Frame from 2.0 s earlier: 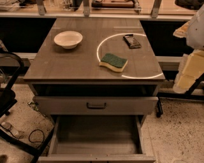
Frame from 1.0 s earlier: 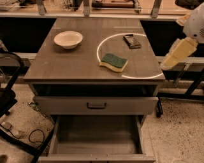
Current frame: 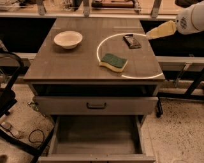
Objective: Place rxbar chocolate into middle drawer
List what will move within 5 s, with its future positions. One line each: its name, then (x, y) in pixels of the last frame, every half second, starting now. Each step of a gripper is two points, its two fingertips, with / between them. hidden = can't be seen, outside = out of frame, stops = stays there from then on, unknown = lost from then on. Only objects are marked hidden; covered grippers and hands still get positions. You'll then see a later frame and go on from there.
robot gripper with yellow fingers: (147, 36)/(156, 29) (137, 34)/(144, 28) (124, 33)/(131, 28) (120, 35)/(126, 30) (120, 37)/(126, 32) (122, 39)/(129, 34) (126, 41)/(132, 35) stops

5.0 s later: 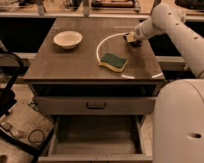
black RXBAR chocolate bar: (133, 39) (133, 39) (142, 34) (156, 27) (170, 22) (178, 32) (187, 48) (187, 60) (187, 65) (181, 93) (175, 121)
robot gripper with yellow fingers: (127, 40)/(131, 34) (127, 40)/(131, 34) (135, 35)/(139, 29) (148, 28)/(152, 22) (160, 24)/(165, 18) (168, 34)/(175, 27) (179, 51)/(189, 41) (180, 63)/(190, 50) (179, 67)/(189, 55) (174, 96)/(182, 83) (169, 124)/(174, 112)

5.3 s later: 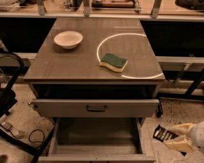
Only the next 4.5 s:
black RXBAR chocolate bar: (171, 139) (166, 140) (150, 143) (131, 143) (118, 142) (108, 141) (106, 138) (106, 138) (106, 138) (108, 145)
robot gripper with yellow fingers: (165, 144)/(169, 131) (160, 144)/(164, 131) (144, 146)/(149, 134) (127, 147)/(131, 135) (114, 145)/(118, 135) (105, 143)/(109, 134) (102, 140)/(107, 132) (102, 140)/(107, 132) (102, 140)/(107, 132) (101, 141)/(111, 128)

